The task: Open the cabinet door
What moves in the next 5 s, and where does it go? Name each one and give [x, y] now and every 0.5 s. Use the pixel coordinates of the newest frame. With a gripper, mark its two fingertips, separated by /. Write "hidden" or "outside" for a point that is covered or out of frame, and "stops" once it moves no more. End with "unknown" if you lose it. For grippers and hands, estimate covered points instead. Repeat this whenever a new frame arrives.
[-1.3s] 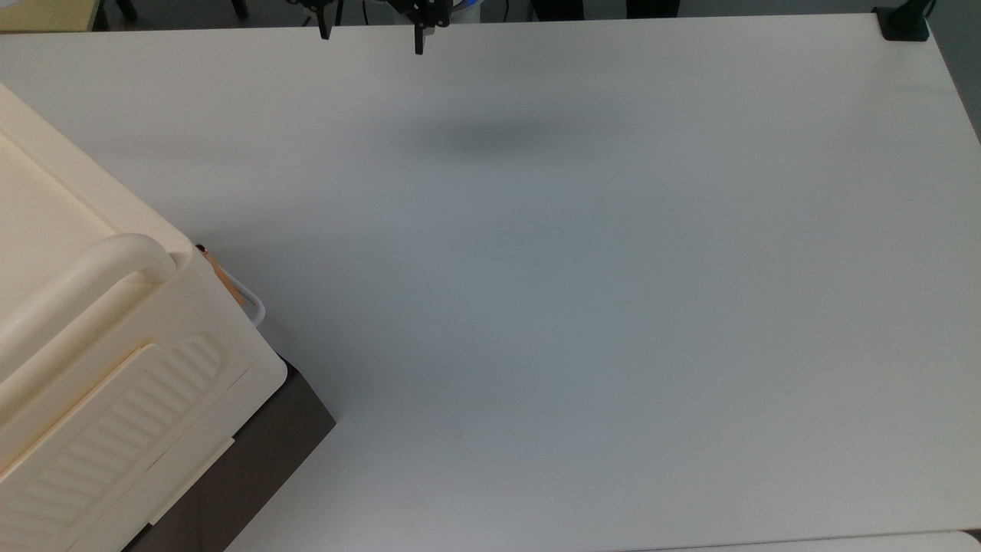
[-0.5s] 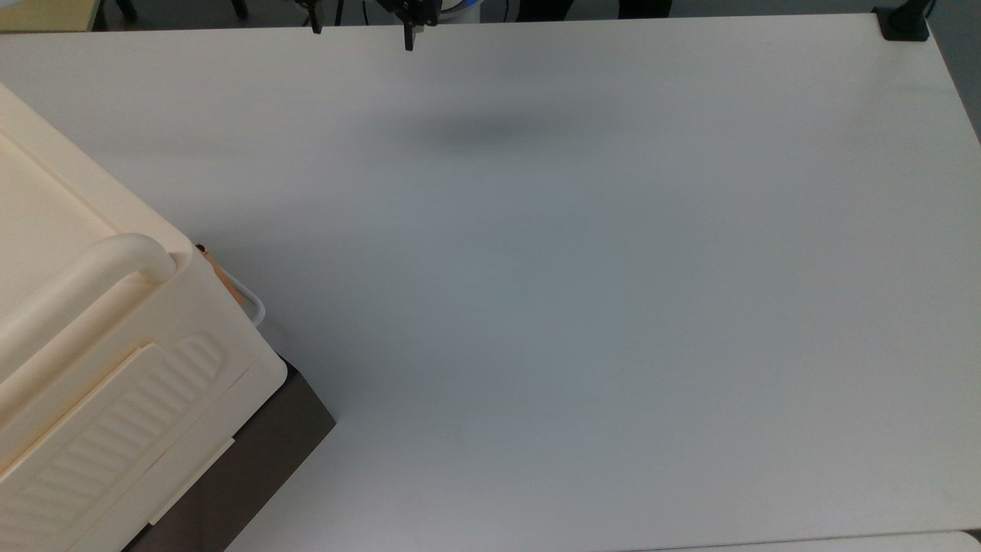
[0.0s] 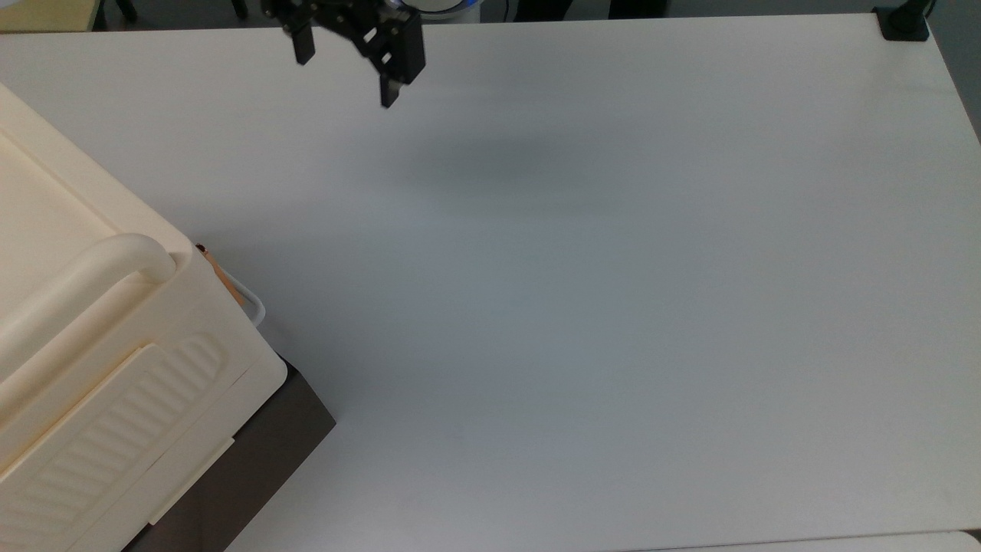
cream cabinet door with orange handle: [132, 209] [132, 209] [132, 209] [132, 209] [132, 209] [132, 209] [132, 209] [133, 209] [143, 199] [159, 178] [170, 153]
gripper: [311, 62]/[388, 100] [254, 126]/[327, 168] [213, 195]/[289, 241] [168, 203]/[236, 250] [207, 247]/[275, 291] [206, 254]/[263, 292] [209, 269]/[243, 293] [208, 270]/[229, 285] [237, 231]/[256, 245] [259, 195]/[283, 212] [309, 120]/[391, 159]

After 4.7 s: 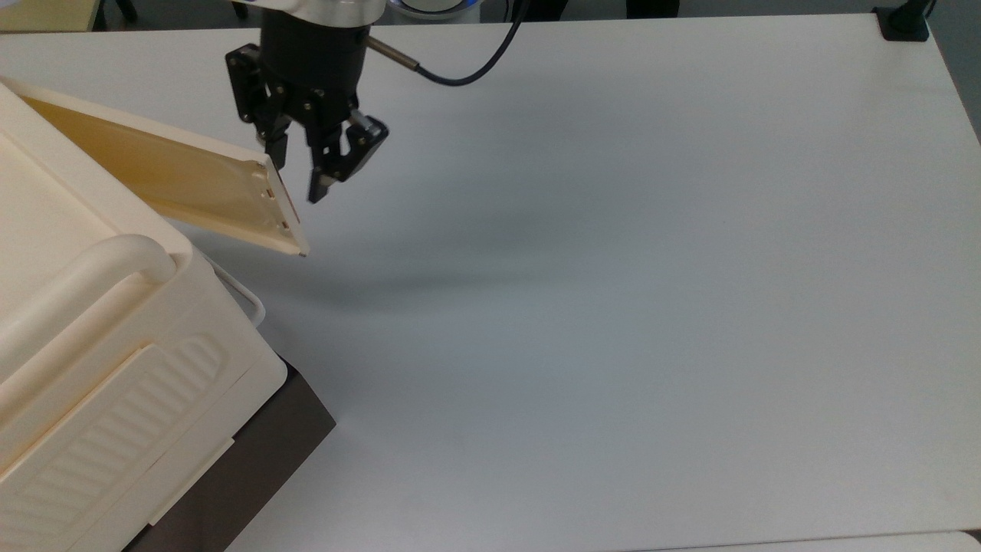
cream cabinet door with orange handle: [166, 166] [172, 146] [175, 136] [175, 135] [174, 140] [172, 149] [171, 150] [173, 138] [145, 81] [108, 37] [109, 38]
gripper: [280, 169]/[319, 194] [329, 102]/[417, 137] [342, 103]/[443, 131] [283, 107]/[388, 136] [222, 84]/[328, 111] [198, 66]/[303, 79] [161, 62]/[283, 81] [174, 141]/[290, 159] [220, 86]/[320, 80] [265, 84]/[361, 84] [334, 81]/[423, 85]

